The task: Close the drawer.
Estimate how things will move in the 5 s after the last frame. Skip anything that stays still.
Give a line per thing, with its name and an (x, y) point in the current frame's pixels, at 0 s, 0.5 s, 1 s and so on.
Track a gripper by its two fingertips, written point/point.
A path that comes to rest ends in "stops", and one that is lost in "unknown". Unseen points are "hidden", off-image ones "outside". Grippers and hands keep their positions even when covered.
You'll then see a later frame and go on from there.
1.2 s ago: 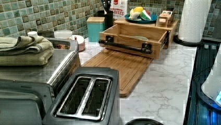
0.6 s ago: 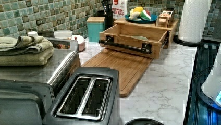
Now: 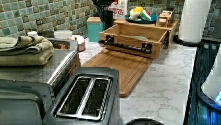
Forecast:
wooden drawer with black handle: (133, 40) (133, 40) (133, 40) (133, 40) (133, 40) (133, 40) (133, 40) (135, 39) (140, 35) (143, 32) (144, 31)
black robot gripper: (103, 22)/(102, 21) (103, 30)/(101, 29) (102, 39)/(100, 39) (102, 48)/(100, 48) (103, 55)/(101, 55) (109, 57)/(107, 57) (116, 56)/(114, 56) (122, 51)/(120, 51) (128, 46)/(126, 46) (133, 41)/(131, 41) (134, 41)/(132, 40)

